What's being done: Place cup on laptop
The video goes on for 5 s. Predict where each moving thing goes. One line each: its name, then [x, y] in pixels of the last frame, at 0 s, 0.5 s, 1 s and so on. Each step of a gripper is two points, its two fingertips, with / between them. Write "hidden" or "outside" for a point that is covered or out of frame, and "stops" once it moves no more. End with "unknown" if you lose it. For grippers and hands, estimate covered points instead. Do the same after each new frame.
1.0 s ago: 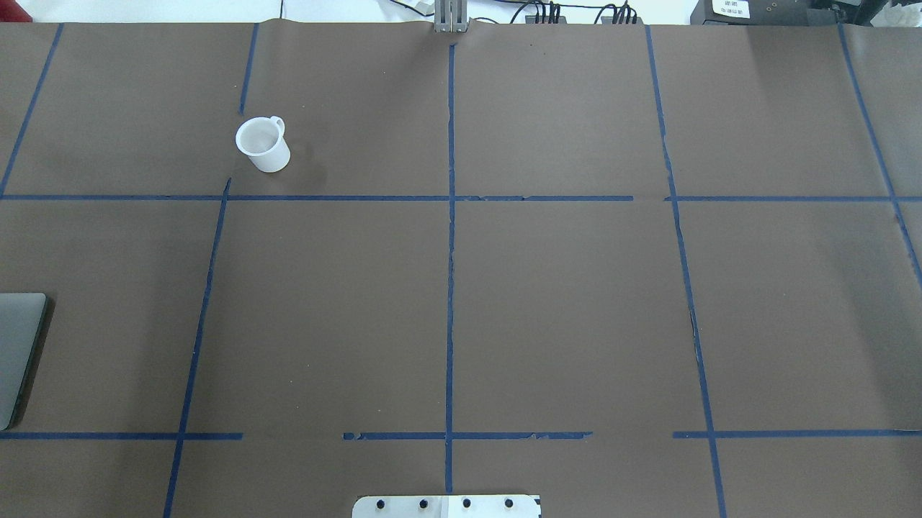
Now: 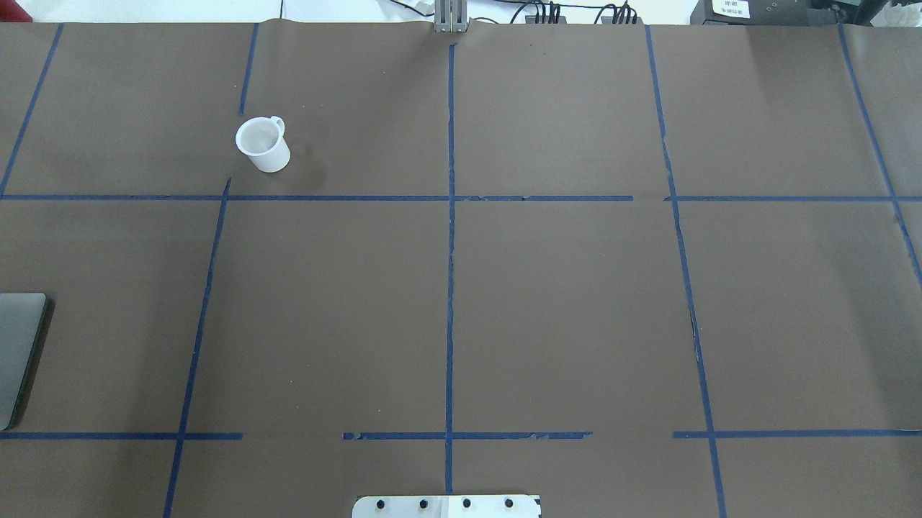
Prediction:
white cup: [264, 144] [264, 144] [264, 144] [264, 144] [264, 145] [265, 147] [246, 134] [177, 120] [70, 164] [0, 252] hidden
robot's left gripper: outside outside [131, 112]/[174, 128] [237, 103]/[280, 115] [256, 107]/[294, 118] [266, 126]/[290, 133] [270, 126]/[277, 127] [191, 90]/[199, 90] [70, 125]/[79, 125] outside outside

